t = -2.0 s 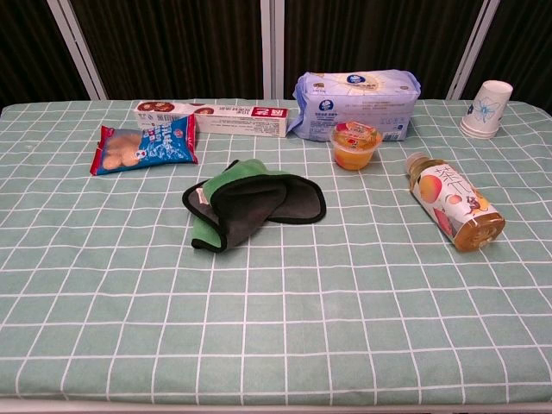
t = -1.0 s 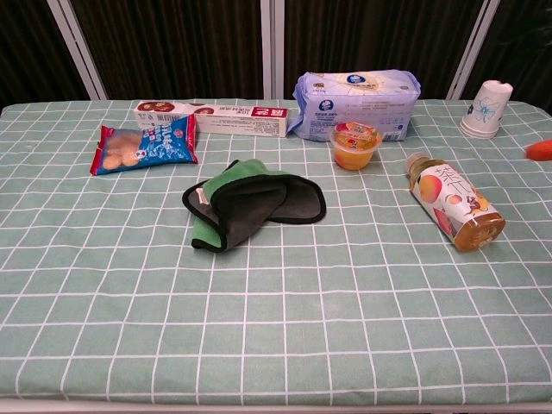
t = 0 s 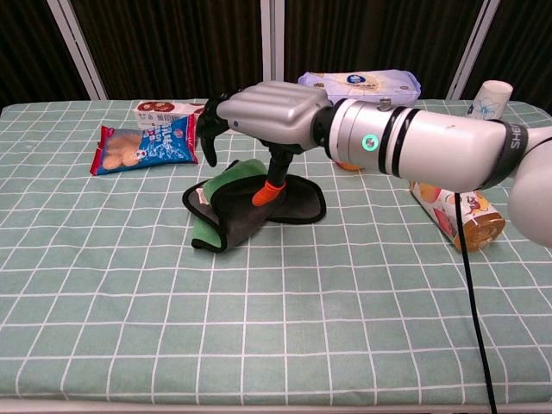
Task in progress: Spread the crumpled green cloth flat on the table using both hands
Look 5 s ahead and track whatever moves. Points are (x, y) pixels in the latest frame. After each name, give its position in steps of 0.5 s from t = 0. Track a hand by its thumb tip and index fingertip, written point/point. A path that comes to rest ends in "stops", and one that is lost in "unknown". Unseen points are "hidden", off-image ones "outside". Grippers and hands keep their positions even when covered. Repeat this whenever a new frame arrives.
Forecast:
green and grey cloth: (248, 204) (248, 204) (248, 204) (250, 185) (274, 136) (267, 121) (295, 128) (283, 145) (276, 146) stops
left robot hand: outside outside outside outside (41, 174)/(45, 114) (116, 179)/(134, 112) (116, 191)/(134, 127) (160, 198)/(168, 148) (203, 190)/(197, 169) (234, 193)/(220, 181) (248, 204)/(232, 188)
right robot hand: (254, 202)/(213, 165) (231, 201)/(198, 174) (216, 197)/(205, 189) (236, 126)/(228, 116) (271, 24)/(267, 10) (242, 4)/(235, 0) (283, 0)/(273, 0) (274, 28)/(266, 18) (261, 31)/(253, 21) (256, 33)/(249, 23) (250, 29)/(244, 18)

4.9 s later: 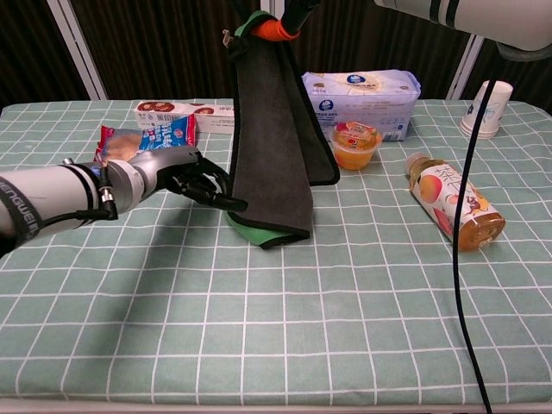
green and grey cloth: (276, 144) (272, 141) (261, 138) (258, 123) (259, 99) (242, 92) (245, 142) (237, 197) (235, 223) (232, 245) (232, 261)
left robot hand: (247, 206)/(232, 190) (252, 197)/(233, 183) (224, 185)/(214, 172) (193, 159)/(190, 141) (161, 91)/(153, 83) (130, 67)/(118, 58) (116, 140)/(104, 131) (104, 209)/(93, 196) (109, 247)/(95, 234) (126, 279)/(135, 241) (133, 285)/(158, 230)
right robot hand: (253, 29)/(246, 19) (241, 27)/(235, 16) (255, 23)/(251, 10) (286, 15)/(280, 1) (306, 0)/(293, 0) (307, 8)/(290, 0) (313, 95)/(295, 86) (320, 161)/(301, 150) (325, 211)/(304, 202) (333, 244)/(312, 237) (337, 284)/(294, 237)

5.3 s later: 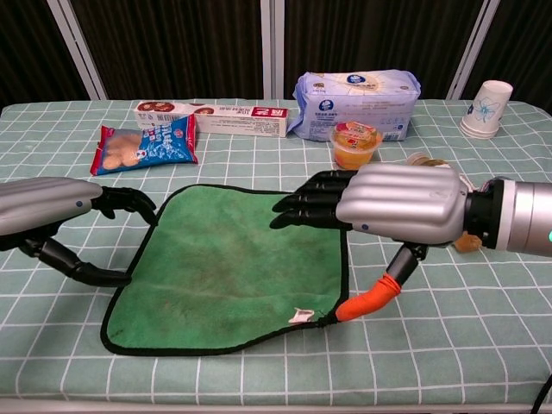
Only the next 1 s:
left robot hand: (130, 279)/(156, 224) (102, 237)/(140, 166) outside
right robot hand: (337, 315)/(271, 226) (362, 236)/(299, 136) (519, 135)/(487, 52)

